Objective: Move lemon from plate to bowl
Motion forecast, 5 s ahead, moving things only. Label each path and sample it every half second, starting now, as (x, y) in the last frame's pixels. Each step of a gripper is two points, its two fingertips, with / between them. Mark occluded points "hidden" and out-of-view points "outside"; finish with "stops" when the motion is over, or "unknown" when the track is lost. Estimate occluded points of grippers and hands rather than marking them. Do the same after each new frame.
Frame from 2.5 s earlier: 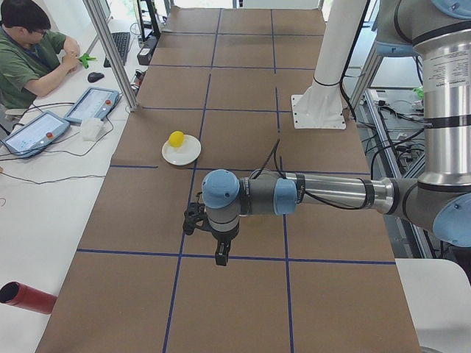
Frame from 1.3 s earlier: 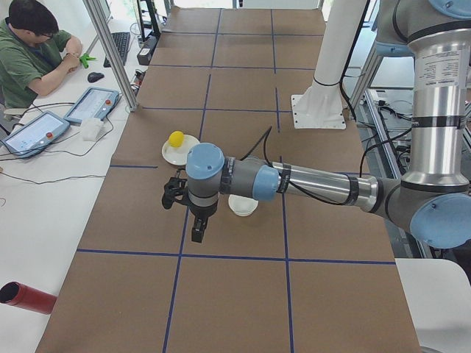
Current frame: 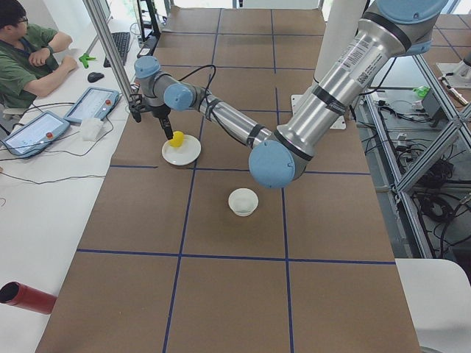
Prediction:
yellow lemon: (176, 139) (176, 139) (176, 139) (176, 139) (176, 139) (176, 139) (174, 139) (178, 142) (194, 150) (211, 166) (228, 187)
black robot gripper: (170, 139)/(170, 135) (174, 134)/(175, 129) (179, 133)/(181, 128) (186, 140)/(185, 133) (185, 142)/(181, 135) (184, 144)/(178, 136) (181, 145)/(176, 136) (182, 147)/(179, 139) (195, 158)/(195, 149) (210, 175)/(212, 165) (228, 195)/(229, 185)

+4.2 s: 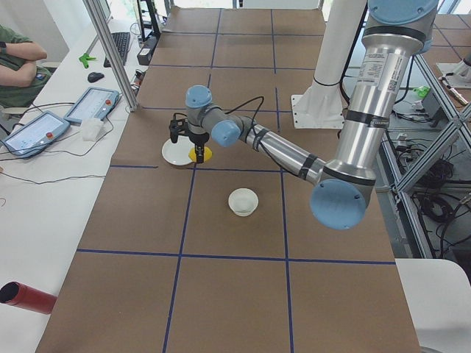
yellow lemon: (200, 154) (218, 174) (234, 194) (237, 198) (239, 201) (240, 200) (242, 200) hidden hidden hidden hidden
black robot gripper: (199, 163)/(201, 152) (217, 182)/(218, 172) (233, 202)/(235, 191) (236, 207)/(237, 196) (234, 211)/(236, 201) (227, 216)/(229, 206) (219, 221)/(222, 211) (221, 234)/(225, 223) (225, 248)/(228, 237) (230, 261)/(232, 250) (230, 263)/(232, 252)

